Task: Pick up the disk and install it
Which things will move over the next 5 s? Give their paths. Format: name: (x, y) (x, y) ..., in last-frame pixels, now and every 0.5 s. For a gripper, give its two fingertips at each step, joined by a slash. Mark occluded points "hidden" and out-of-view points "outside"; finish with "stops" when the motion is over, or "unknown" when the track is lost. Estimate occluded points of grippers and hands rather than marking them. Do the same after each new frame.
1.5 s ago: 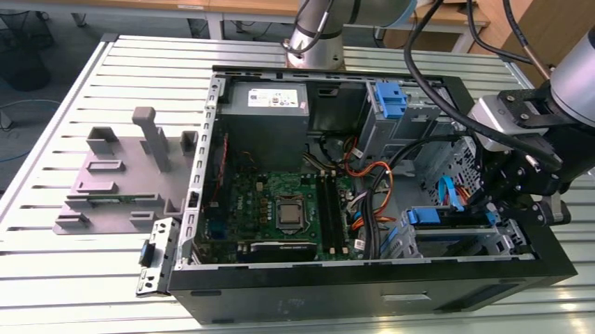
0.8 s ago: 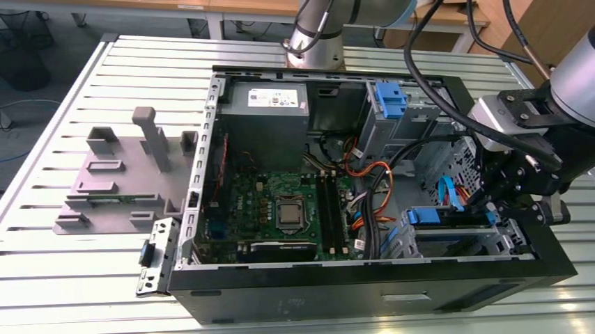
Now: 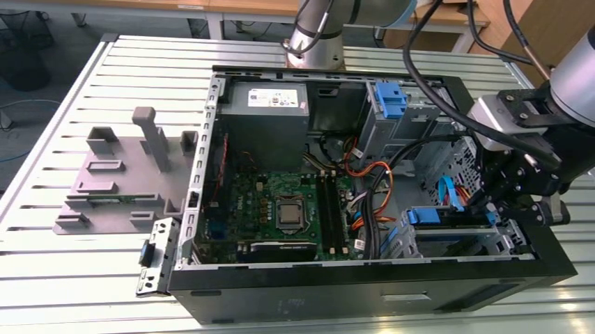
black robot gripper: (465, 205)/(469, 210) (465, 205)/(468, 210) (464, 205)/(468, 210) (464, 206)/(468, 210) (464, 206)/(468, 211) (464, 206)/(468, 211) (464, 206)/(468, 211) (464, 205)/(468, 212) (467, 201)/(472, 211) (472, 195)/(479, 207) (477, 191)/(485, 203)

